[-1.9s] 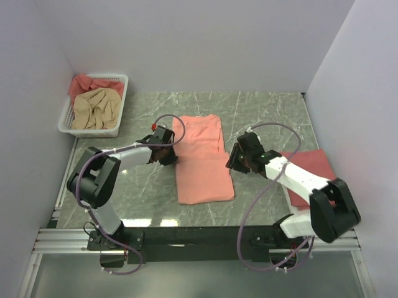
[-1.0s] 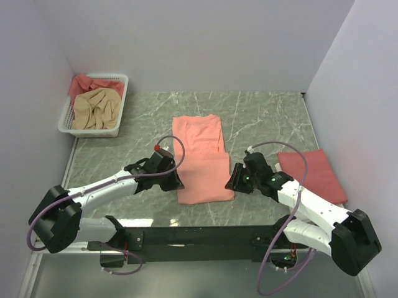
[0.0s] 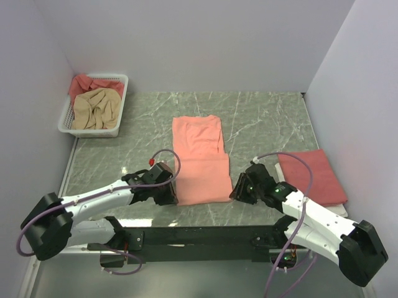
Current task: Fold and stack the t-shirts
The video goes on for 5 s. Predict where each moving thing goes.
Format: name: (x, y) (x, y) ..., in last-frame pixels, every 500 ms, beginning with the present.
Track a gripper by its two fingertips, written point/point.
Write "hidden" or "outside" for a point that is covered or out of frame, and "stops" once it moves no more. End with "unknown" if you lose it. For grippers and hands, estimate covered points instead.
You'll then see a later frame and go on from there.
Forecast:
salmon pink t-shirt: (201, 160) (201, 160) (201, 160) (201, 160) (202, 161) (202, 163) (202, 163) (200, 157) (201, 152) (200, 147) (198, 145)
robot's left gripper: (175, 202)/(178, 201) (172, 208)/(178, 205) (177, 205)/(181, 202) (178, 204)/(181, 202) (180, 203)/(180, 203) (177, 211)/(177, 211) (181, 196)/(181, 196) (177, 168)/(177, 168) (178, 143)/(178, 143) (177, 126)/(177, 126) (167, 124)/(171, 120)
robot's right gripper: (230, 196)/(236, 198) (230, 199)/(235, 202) (231, 198)/(236, 200) (229, 195)/(234, 198) (229, 197)/(229, 197) (231, 204)/(231, 204) (233, 193)/(233, 193) (230, 171)/(230, 171) (226, 143)/(226, 143) (220, 126)/(220, 126) (216, 121)/(222, 125)

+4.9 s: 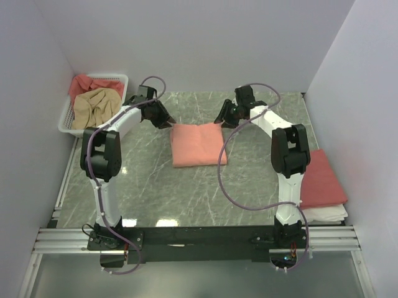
salmon pink t-shirt: (198, 145) (198, 145) (198, 145) (198, 145) (198, 145) (198, 145) (198, 145) (215, 144) (246, 140) (279, 139) (296, 140)
robot's left gripper: (171, 125)/(175, 122) (170, 120)/(170, 120) (174, 141)/(174, 141) (172, 142)/(172, 142) (176, 127)/(176, 127) (199, 152)/(199, 152) (198, 154)/(198, 154) (195, 142)/(195, 142) (191, 144)/(191, 144) (192, 146)/(192, 146) (193, 148)/(193, 148)
robot's right gripper: (215, 122)/(221, 126) (215, 125)/(219, 127) (208, 130)/(211, 131) (217, 128)/(221, 131) (221, 145)/(228, 150) (214, 146)/(222, 150) (216, 150)/(216, 150) (232, 154)/(232, 154) (263, 147)/(263, 147) (296, 141)/(296, 141) (309, 138)/(309, 138)

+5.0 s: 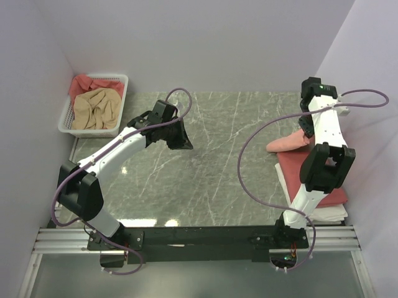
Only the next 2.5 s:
salmon pink t-shirt: (297, 140) (309, 140) (317, 142) (312, 178) stops
robot's left gripper: (193, 148)/(193, 148) (193, 148)/(193, 148) (193, 148)/(193, 148) (192, 156)/(192, 156) (183, 149)/(185, 149) (163, 153)/(166, 153)
robot's right gripper: (310, 137)/(310, 137) (316, 130)/(316, 130) (323, 134)/(323, 134) (312, 159)/(323, 178) (269, 146)/(286, 160) (222, 151)/(241, 156)

